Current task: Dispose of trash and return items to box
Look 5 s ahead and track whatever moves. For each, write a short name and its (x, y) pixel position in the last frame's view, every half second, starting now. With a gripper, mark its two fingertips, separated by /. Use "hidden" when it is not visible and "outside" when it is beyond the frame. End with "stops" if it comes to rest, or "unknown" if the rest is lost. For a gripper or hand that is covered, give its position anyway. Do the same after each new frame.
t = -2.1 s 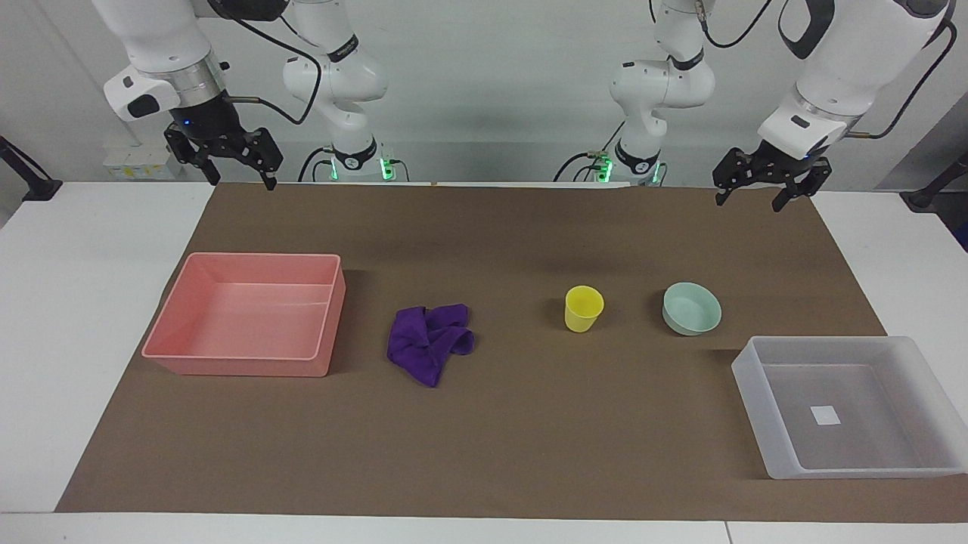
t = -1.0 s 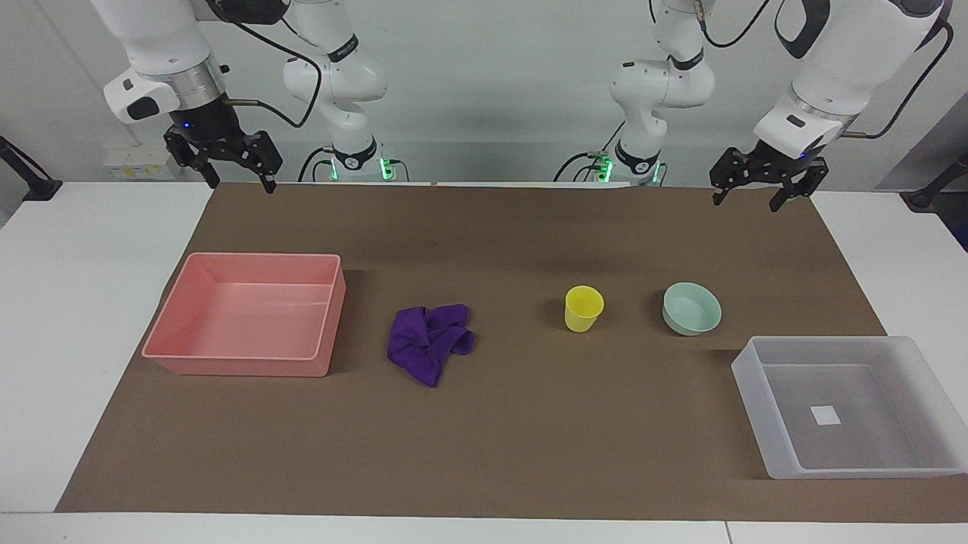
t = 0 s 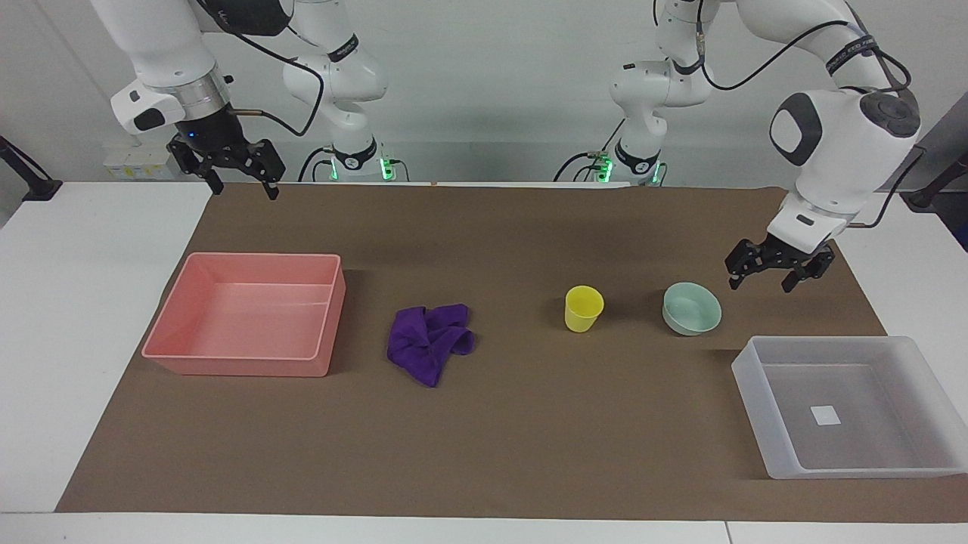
purple cloth: (430, 342) (430, 342) (430, 342) (430, 342) (430, 342) (430, 342) (424, 337) (369, 293) (300, 271) (213, 259) (223, 273)
mint green bowl: (691, 308) (691, 308) (691, 308) (691, 308) (691, 308) (693, 308) (713, 311) (734, 323) (761, 339) (797, 362) (831, 371)
robot's left gripper: (732, 301)/(779, 302) (716, 310)/(759, 310) (702, 308)/(741, 308) (695, 307)/(732, 306) (696, 311)/(721, 310) (721, 316)/(721, 316) (739, 312)/(740, 312) (764, 323)/(765, 323) (779, 335)/(780, 335) (821, 359)/(823, 359) (882, 372)/(883, 371)
robot's right gripper: (223, 197)/(275, 201) (273, 244)/(324, 244) (351, 287)/(398, 285) (398, 318)/(441, 314) (414, 329)/(455, 324) (423, 329)/(446, 326) (422, 315)/(426, 315) (372, 273)/(376, 273) (286, 241)/(290, 242) (204, 227)/(209, 228) (227, 253)/(232, 253)

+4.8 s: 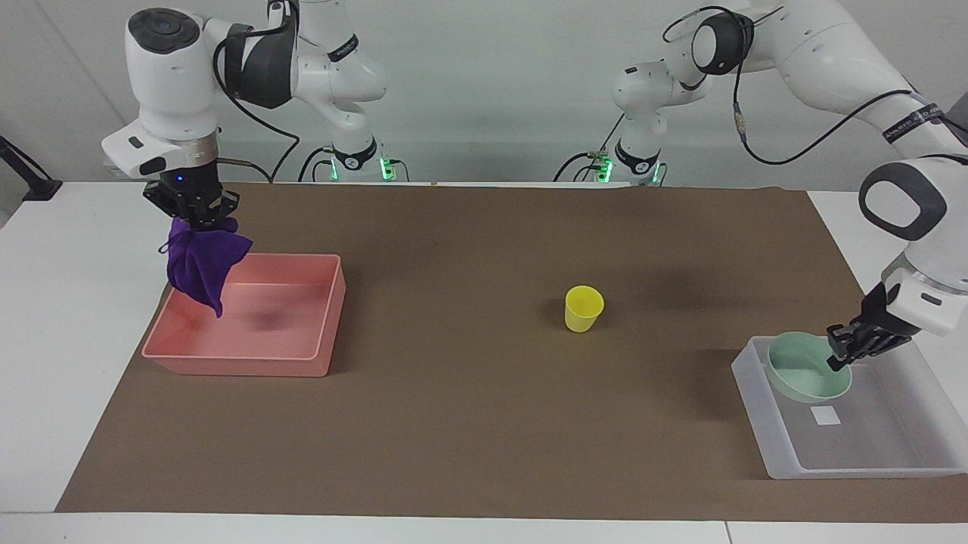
purple cloth: (204, 263) (248, 286) (262, 309) (268, 313) stops
mint green bowl: (808, 367) (859, 377) (858, 399) (845, 405) stops
robot's left gripper: (857, 371)/(858, 370) (900, 378)/(901, 378) (886, 401)/(887, 401) (867, 398)/(872, 397) (861, 393)/(902, 387) (786, 343)/(838, 346) (702, 323)/(752, 329) (632, 318)/(678, 322) (599, 307)/(642, 311) (590, 310)/(629, 313) (596, 313)/(600, 314)
robot's right gripper: (205, 237)/(210, 238) (252, 272)/(256, 272) (259, 288)/(264, 288) (243, 290)/(272, 291) (226, 261)/(274, 268) (233, 236)/(282, 247) (220, 203)/(273, 215) (209, 184)/(263, 194) (205, 184)/(259, 194) (222, 179)/(274, 186) (219, 174)/(271, 180)

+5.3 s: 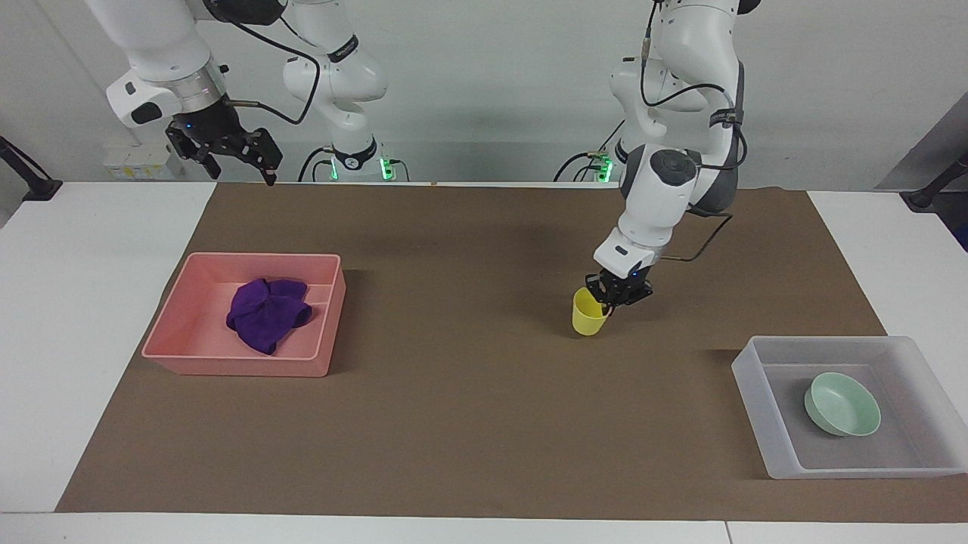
yellow cup: (590, 311) (691, 323) (817, 347) (861, 389) (862, 391) (858, 396) (855, 398) stops
robot's left gripper: (607, 315)/(608, 316) (715, 321)/(717, 321) (839, 343)/(841, 343) (882, 387)/(883, 387) (881, 387)/(882, 387) (874, 392)/(875, 392) (863, 393)/(880, 387) (859, 377)/(906, 372) (776, 314)/(830, 318) (717, 253)/(772, 261) (734, 214)/(792, 223)

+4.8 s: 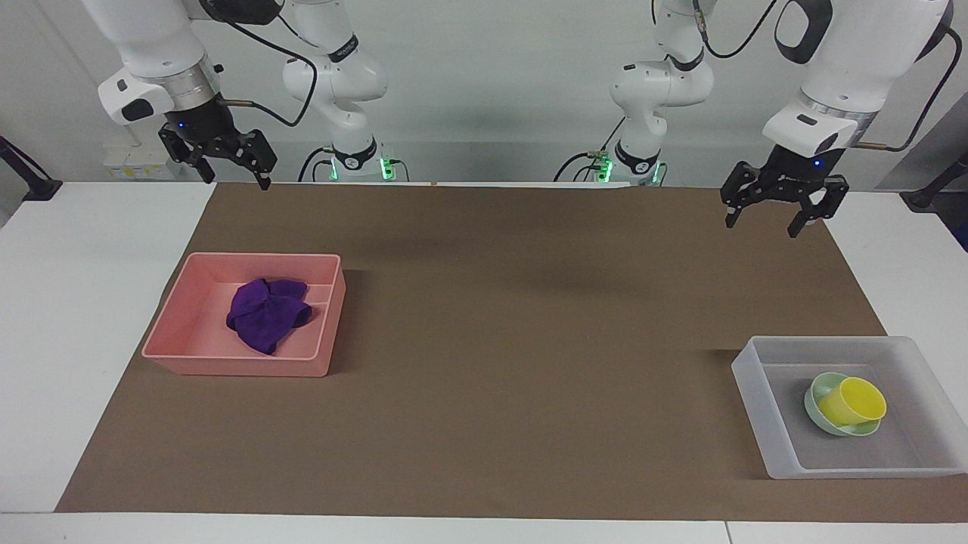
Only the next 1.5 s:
robot's left gripper: (732, 228)/(789, 236) (732, 206)/(789, 214) stops

